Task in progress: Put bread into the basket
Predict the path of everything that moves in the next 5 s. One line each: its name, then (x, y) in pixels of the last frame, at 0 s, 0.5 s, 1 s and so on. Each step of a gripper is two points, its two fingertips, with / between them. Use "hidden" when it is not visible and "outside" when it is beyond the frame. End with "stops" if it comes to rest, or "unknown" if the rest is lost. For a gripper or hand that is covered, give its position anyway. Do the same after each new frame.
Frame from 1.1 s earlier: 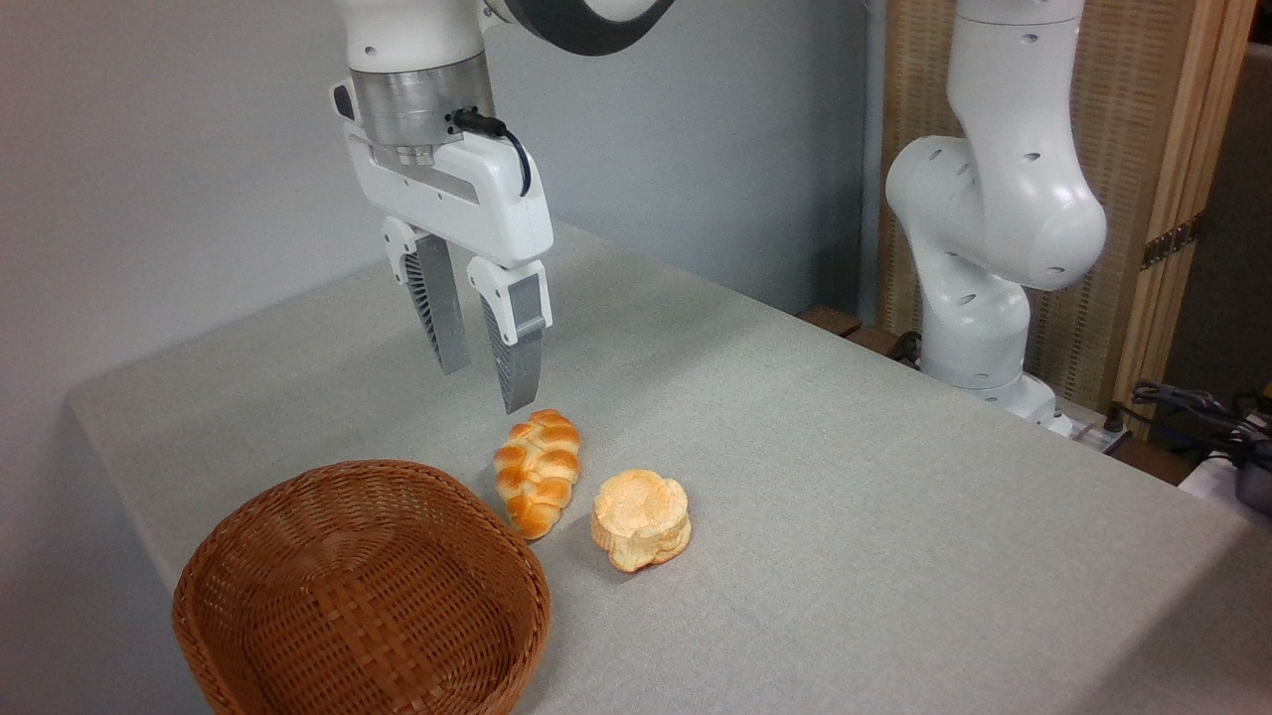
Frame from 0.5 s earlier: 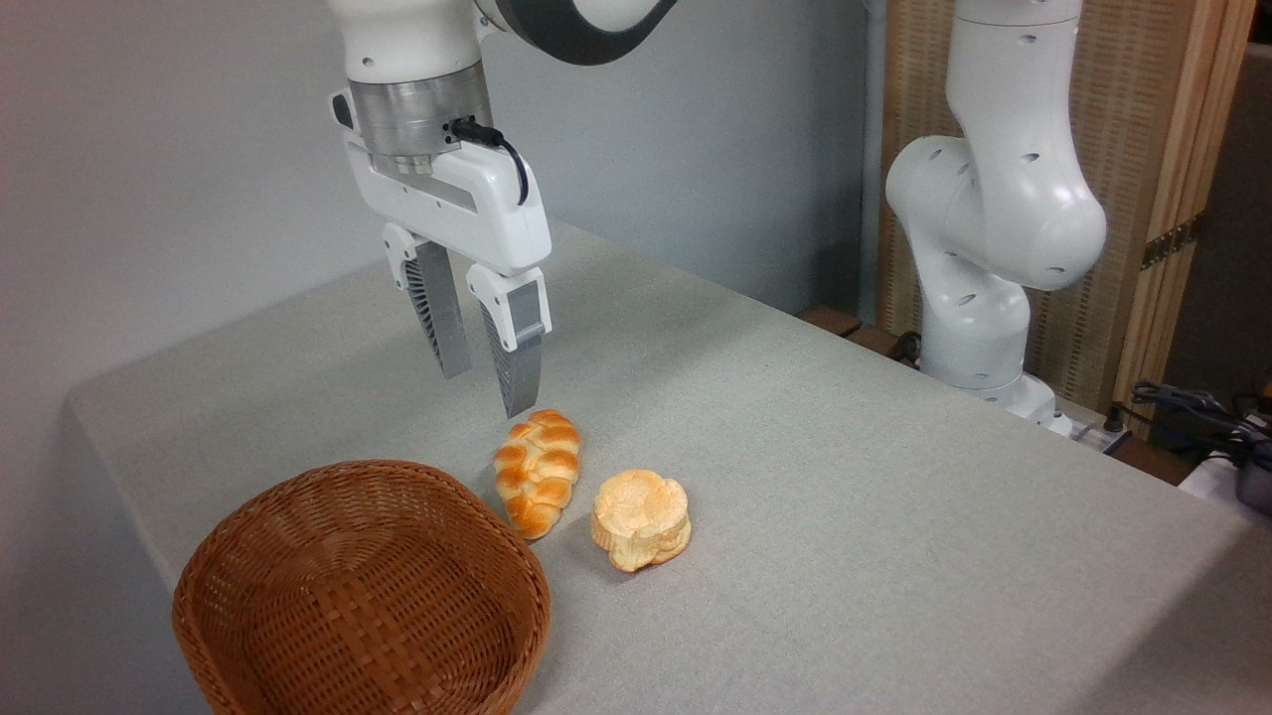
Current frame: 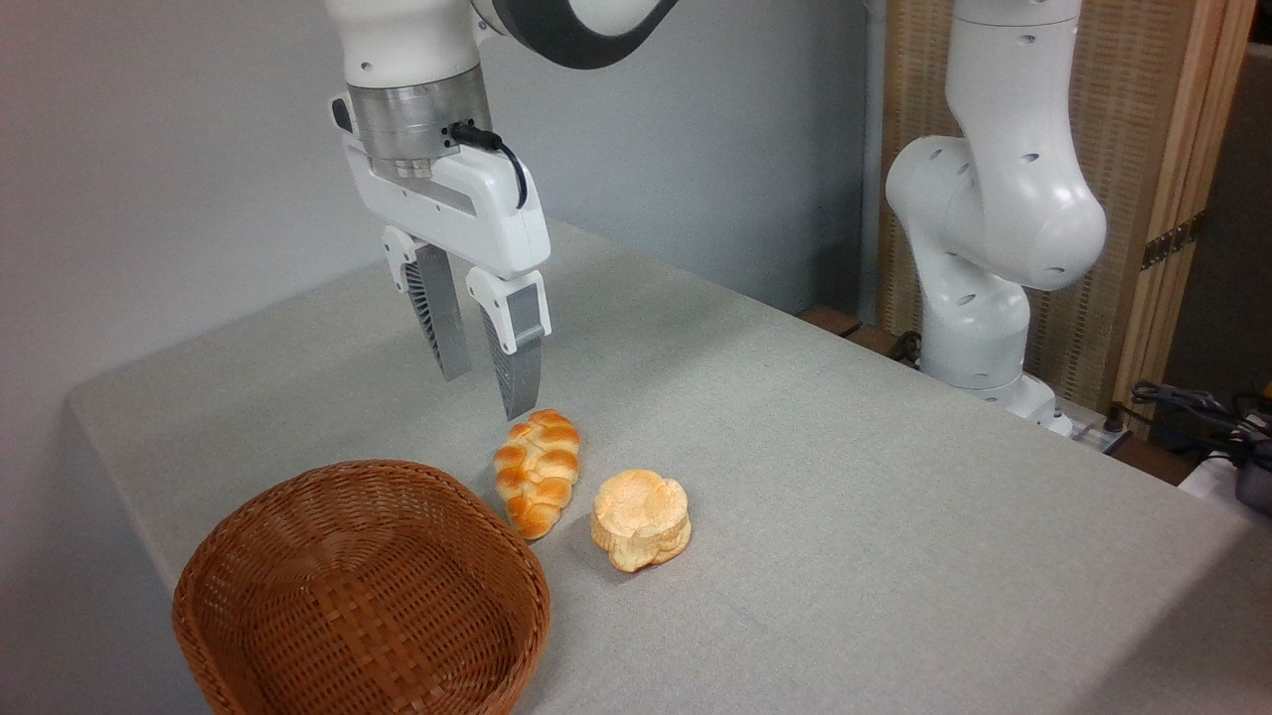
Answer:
round pale bread bun: (640, 518) (640, 518) (640, 518) (640, 518) (640, 518) (639, 518) (638, 518) (531, 474) (441, 507) (421, 512) (419, 543)
white robot gripper with gray fingers: (457, 375)/(521, 413) (447, 360)/(511, 401) (481, 389)/(549, 433) (531, 439)/(597, 482) (582, 489)/(646, 531) (602, 512)/(655, 548) (602, 517)/(636, 545) (494, 472)/(524, 498) (400, 499)/(433, 534) (379, 504)/(413, 543) (362, 465)/(407, 520)

